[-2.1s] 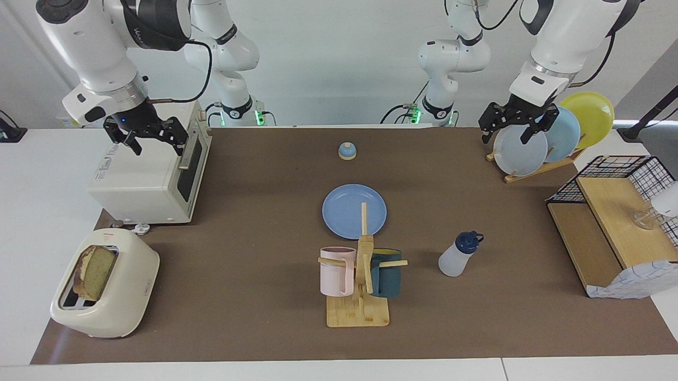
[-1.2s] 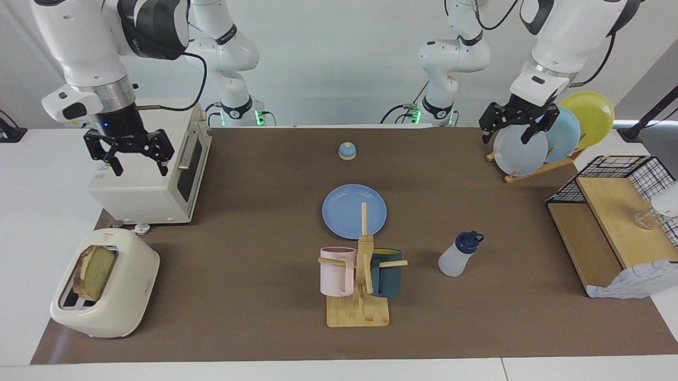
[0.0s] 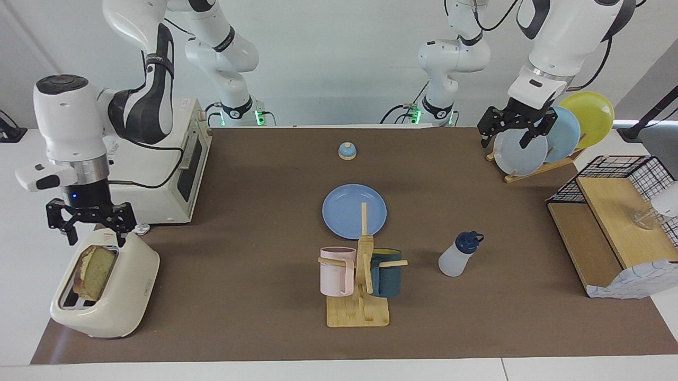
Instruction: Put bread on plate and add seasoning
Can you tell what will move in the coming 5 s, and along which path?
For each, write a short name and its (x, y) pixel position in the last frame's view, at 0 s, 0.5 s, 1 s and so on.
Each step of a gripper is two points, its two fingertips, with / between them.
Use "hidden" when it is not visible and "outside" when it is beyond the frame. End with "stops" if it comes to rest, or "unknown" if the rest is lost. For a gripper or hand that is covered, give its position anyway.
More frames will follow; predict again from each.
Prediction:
slice of bread: (94, 275) (94, 275) (95, 273) (118, 257) (223, 196) (301, 180) (361, 182) (369, 193) (368, 197) (366, 201) (364, 201)
robot's left gripper: (487, 144)/(523, 144) (469, 157)/(503, 157) (458, 166)/(490, 165) (448, 179)/(478, 179) (444, 190)/(474, 191) (437, 211)/(467, 212) (434, 220)/(464, 221) (430, 224)/(459, 226) (433, 231)/(462, 233) (439, 240)/(469, 241) (440, 245)/(470, 244)
robot's right gripper: (76, 244)/(121, 246) (77, 257)/(112, 258) (83, 267)/(88, 267) (105, 234)/(109, 234) (214, 172)/(217, 172) (296, 167)/(298, 166) (358, 170)/(361, 169) (367, 183)/(369, 182) (366, 187)/(368, 186) (364, 189)/(366, 189) (356, 192)/(358, 191)

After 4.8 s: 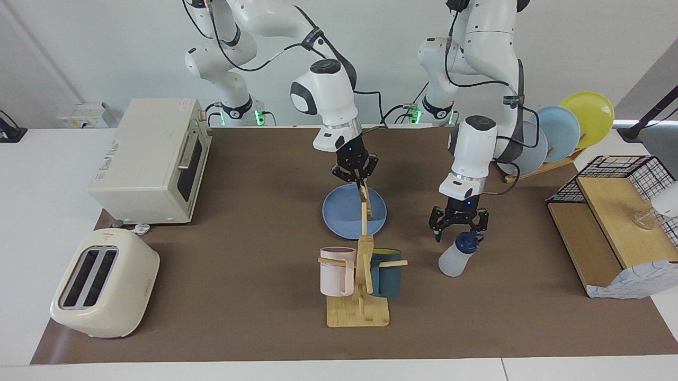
slice of bread: (366, 201) (362, 202) (357, 202) (350, 203) (345, 204) stops
seasoning bottle with blue cap: (459, 255) (459, 255) (459, 255) (459, 255) (459, 255) (459, 255) (461, 257) (466, 258) (474, 258) (476, 247) (471, 229)
robot's left gripper: (440, 243)/(470, 243) (443, 249)/(472, 247) (445, 253)/(475, 251) (440, 255)/(470, 253) (444, 259)/(474, 257) (444, 260)/(473, 257) (451, 263)/(467, 261) (458, 264)/(471, 263) (466, 265)/(479, 264) (469, 253)/(483, 251) (460, 225)/(475, 226)
robot's right gripper: (358, 191)/(360, 191) (353, 193)/(355, 192) (345, 197)/(348, 196) (335, 198)/(337, 198) (329, 200)/(333, 199) (318, 199)/(342, 195) (298, 201)/(329, 198) (305, 195)/(337, 191) (312, 172)/(345, 167) (332, 150)/(366, 142) (361, 136)/(395, 130)

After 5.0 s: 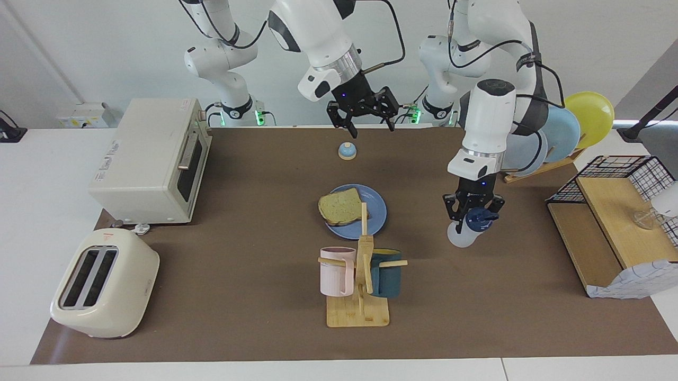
seasoning bottle with blue cap: (470, 228) (457, 190) (445, 158) (431, 144) stops
robot's left gripper: (459, 221)/(475, 222) (440, 176)/(455, 181) (439, 150)/(449, 159) (428, 143)/(436, 153) (432, 143)/(438, 154) stops
robot's right gripper: (362, 136)/(396, 130) (371, 140)/(403, 136) (375, 145)/(405, 142) (400, 132)/(431, 125) (403, 133)/(428, 128) (404, 128)/(426, 123) (406, 125)/(425, 120) (411, 124)/(421, 121) (414, 123)/(418, 122) (413, 124)/(415, 124) (404, 133)/(409, 132)

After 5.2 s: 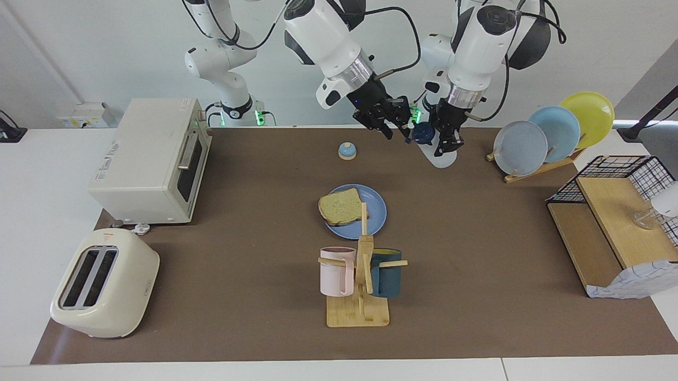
seasoning bottle with blue cap: (434, 145) (434, 146) (434, 149) (431, 156) (410, 171) (399, 178) (394, 182) (388, 190) (393, 194) (425, 203) (398, 194)
robot's left gripper: (433, 145)/(439, 155) (434, 145)/(439, 155) (434, 149)/(439, 159) (426, 162)/(431, 172) (404, 174)/(409, 183) (403, 177)/(405, 185) (396, 187)/(396, 196) (399, 188)/(398, 196) (405, 194)/(403, 202) (439, 204)/(438, 213) (398, 188)/(395, 195)
robot's right gripper: (393, 137)/(408, 135) (306, 162)/(340, 158) (234, 165)/(269, 163) (191, 131)/(230, 130) (173, 141)/(211, 141) (163, 142)/(200, 142) (152, 144)/(190, 143) stops

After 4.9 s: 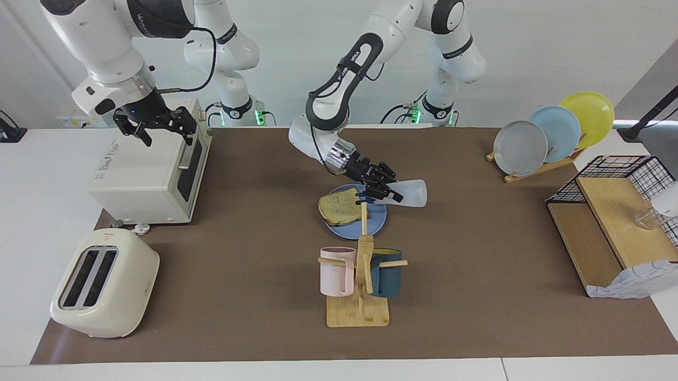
seasoning bottle with blue cap: (396, 194) (405, 195) (414, 197) (411, 202) (389, 191) (401, 195) (416, 196) (440, 190) (453, 188) (460, 203) (468, 220)
robot's left gripper: (408, 193)/(405, 201) (382, 175)/(378, 182) (423, 196)/(422, 204) (422, 202)/(420, 210) (396, 189)/(392, 197) (416, 196)/(414, 205) (429, 197)/(431, 205) (446, 187)/(453, 193) (452, 186)/(463, 191) (457, 203)/(472, 206) (461, 229)/(477, 230)

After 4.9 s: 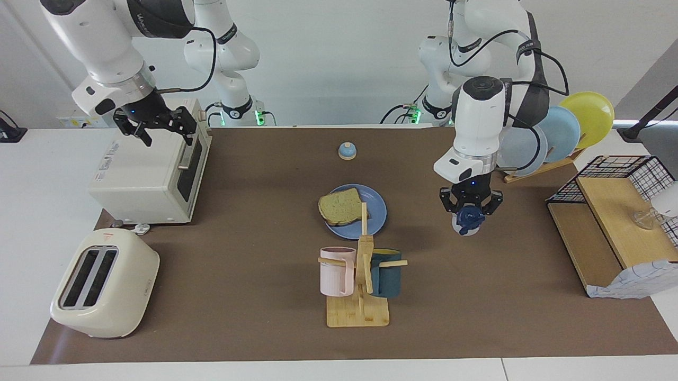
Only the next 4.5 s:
seasoning bottle with blue cap: (468, 218) (467, 231) (466, 234) (457, 242) stops
robot's left gripper: (462, 227)/(477, 227) (460, 235)/(474, 235) (459, 239)/(473, 239) (448, 249)/(461, 250) (447, 250)/(460, 252) (447, 251)/(461, 252) (453, 251)/(464, 253) (446, 247)/(476, 250) (445, 247)/(477, 249) (444, 243)/(475, 245)

